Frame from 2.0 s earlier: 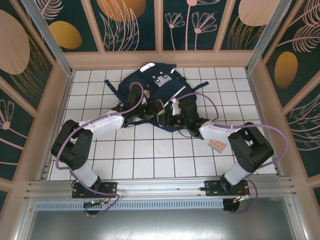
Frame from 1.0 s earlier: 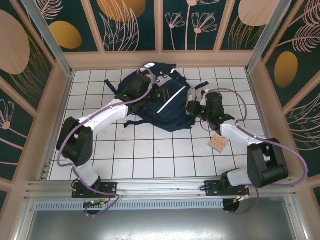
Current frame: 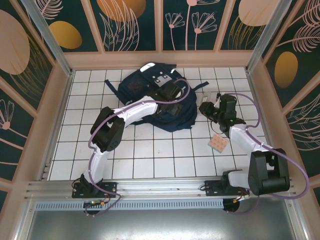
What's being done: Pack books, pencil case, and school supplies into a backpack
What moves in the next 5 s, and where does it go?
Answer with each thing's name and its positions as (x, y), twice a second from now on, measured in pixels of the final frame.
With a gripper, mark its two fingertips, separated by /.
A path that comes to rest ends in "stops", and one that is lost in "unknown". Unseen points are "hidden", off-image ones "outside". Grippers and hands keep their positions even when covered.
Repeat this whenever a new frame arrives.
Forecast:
slim clear plastic case: (206, 103) (194, 104) (183, 103) (171, 97) stops
left gripper: (181, 109)/(176, 115) (176, 102)/(172, 108) (171, 97)/(168, 102) (168, 94)/(166, 100) (167, 89)/(166, 95) (167, 90)/(167, 96) (167, 97)/(167, 103) stops
right gripper: (202, 104)/(199, 109) (192, 104)/(190, 109) (182, 103)/(180, 108) (172, 98)/(170, 103) (172, 95)/(172, 102) (182, 94)/(185, 104) (208, 124)/(227, 140) (209, 134)/(229, 154) (206, 134)/(226, 153) (205, 135)/(226, 153) (205, 135)/(222, 149)

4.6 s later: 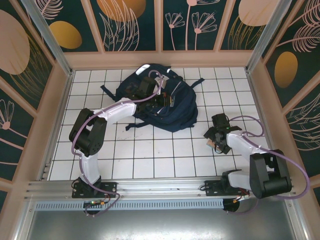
orange patterned notepad: (216, 143) (214, 140) (199, 115) (181, 99) (175, 98) (174, 99) hidden hidden hidden hidden hidden
left gripper: (167, 97)/(167, 103) (167, 94)/(167, 101) (166, 93)/(166, 99) (165, 91)/(165, 97) (164, 91)/(164, 97) (164, 90)/(164, 96) (163, 90)/(163, 96) (165, 89)/(166, 95) (167, 87)/(169, 94) (149, 92)/(150, 98) (154, 104)/(155, 110)
right gripper: (205, 135)/(226, 152) (206, 135)/(221, 148) (192, 109)/(202, 119) (176, 91)/(185, 102) (171, 90)/(180, 101) (169, 93)/(178, 103) (168, 91)/(175, 101) (171, 93)/(176, 102) (165, 107)/(166, 116) (159, 110)/(161, 117) (169, 106)/(171, 111)

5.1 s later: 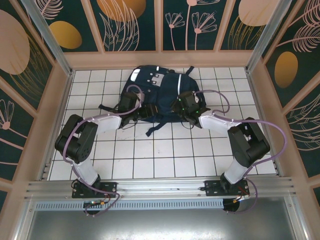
left gripper: (156, 107)/(157, 113) (157, 109)/(158, 114) (157, 109)/(158, 114) (155, 107)/(157, 113) (153, 105)/(154, 110) (153, 104)/(154, 109) (153, 104)/(154, 109) (149, 101)/(150, 106) (147, 99)/(149, 105) (145, 98)/(147, 103) (144, 95)/(146, 101)
right gripper: (171, 105)/(174, 110) (167, 106)/(170, 112) (162, 106)/(166, 112) (157, 103)/(162, 113) (173, 104)/(175, 113) (170, 106)/(171, 115) (171, 111)/(172, 118) (171, 111)/(171, 118) (173, 111)/(173, 117) stops

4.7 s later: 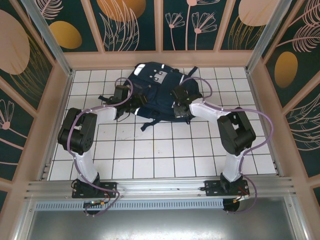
navy blue backpack: (160, 92) (159, 92) (159, 92) (156, 93) stops
left gripper: (145, 97)/(146, 103) (143, 94)/(145, 99) (142, 91)/(144, 96) (140, 90)/(143, 95) (140, 94)/(140, 104) (142, 104)/(137, 116) (143, 109)/(141, 115) (142, 112)/(139, 116) (136, 104)/(133, 111) (130, 97)/(126, 106) (137, 103)/(133, 116)
right gripper: (174, 110)/(176, 117) (172, 111)/(173, 118) (169, 113)/(170, 119) (159, 110)/(160, 117) (151, 107)/(152, 114) (156, 107)/(156, 113) (170, 109)/(171, 115) (174, 105)/(177, 112) (160, 104)/(162, 111) (146, 104)/(147, 110) (147, 104)/(149, 110)

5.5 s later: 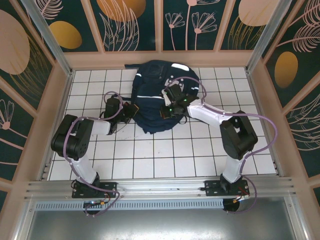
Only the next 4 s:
navy blue backpack: (162, 95) (159, 94) (157, 93) (154, 92) stops
left gripper: (138, 107)/(135, 113) (134, 106)/(132, 111) (131, 103)/(129, 108) (129, 103)/(127, 108) (120, 104)/(122, 107) (100, 106)/(114, 104) (83, 109)/(107, 103) (78, 119)/(102, 112) (78, 113)/(102, 108)
right gripper: (161, 112)/(162, 118) (173, 108)/(176, 114) (173, 106)/(177, 112) (175, 101)/(179, 107) (184, 100)/(191, 106) (204, 103)/(217, 108) (219, 105)/(241, 111) (218, 105)/(243, 112) (217, 107)/(240, 110)

